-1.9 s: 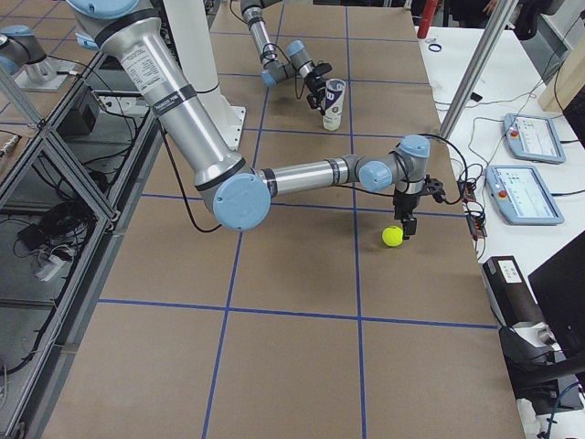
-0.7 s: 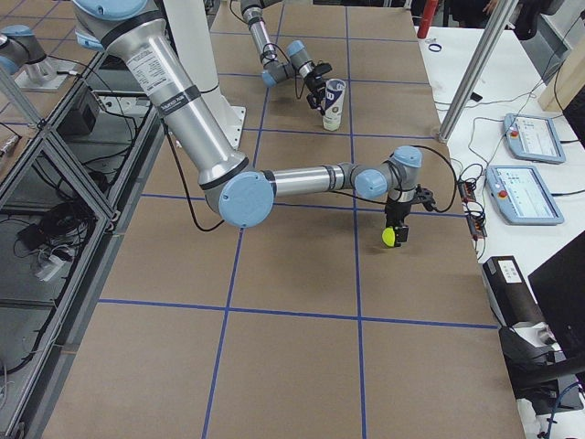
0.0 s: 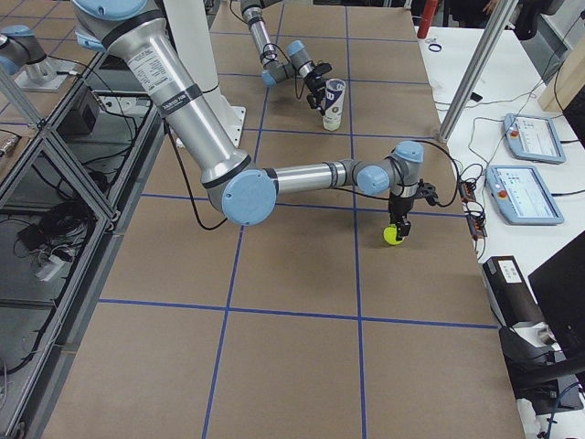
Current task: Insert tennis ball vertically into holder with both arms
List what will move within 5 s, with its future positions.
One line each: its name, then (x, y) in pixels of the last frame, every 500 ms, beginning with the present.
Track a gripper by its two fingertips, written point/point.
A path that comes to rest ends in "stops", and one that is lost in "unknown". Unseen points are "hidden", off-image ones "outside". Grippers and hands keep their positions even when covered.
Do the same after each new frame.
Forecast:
yellow tennis ball: (393, 235) (417, 208) (415, 174) (411, 140) (386, 116) (361, 92) (351, 82) (345, 76) (340, 74) (337, 81) (335, 96)
robot's right gripper: (393, 228)/(398, 240) (416, 204)/(422, 218) (424, 155)/(427, 170) (407, 126)/(408, 141) (378, 98)/(377, 113) (358, 80)/(357, 95) (349, 71)/(348, 86) (346, 67)/(345, 81) (342, 67)/(341, 81) (337, 70)/(337, 83) (336, 70)/(336, 83)

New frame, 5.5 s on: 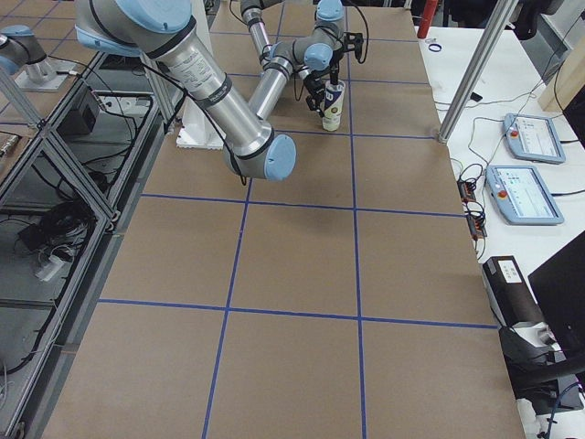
robot's left gripper: (340, 108)/(325, 116) (340, 107)/(325, 115) (338, 104)/(323, 112) (332, 93)/(318, 101) (335, 78)/(321, 86) (358, 52)/(348, 60) (365, 30)/(358, 39) (373, 11)/(364, 22) (371, 2)/(363, 14) (360, 4)/(354, 14) outside/(350, 0)
robot's right gripper: (336, 65)/(336, 84) (337, 64)/(337, 84) (341, 63)/(340, 83) (343, 64)/(342, 84) (353, 70)/(351, 91) (374, 90)/(372, 114) (377, 144)/(381, 169) (367, 200)/(376, 225) (357, 235)/(367, 261) (358, 241)/(368, 268) (356, 244)/(364, 273)

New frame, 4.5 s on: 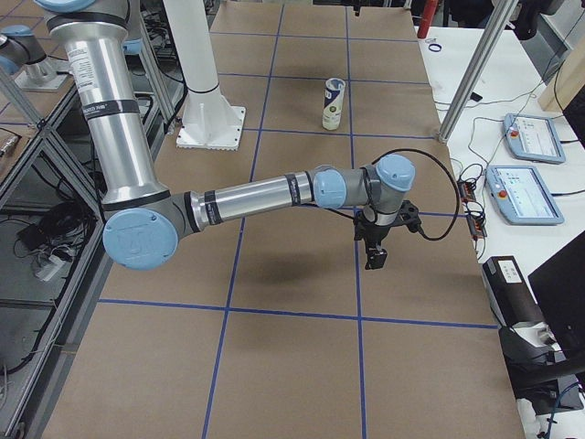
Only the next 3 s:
robot's left gripper: (359, 3)/(353, 13) outside outside stops
robot's right gripper: (358, 241)/(368, 268) (356, 245)/(363, 274) (343, 263)/(347, 294) (334, 276)/(336, 309) stops

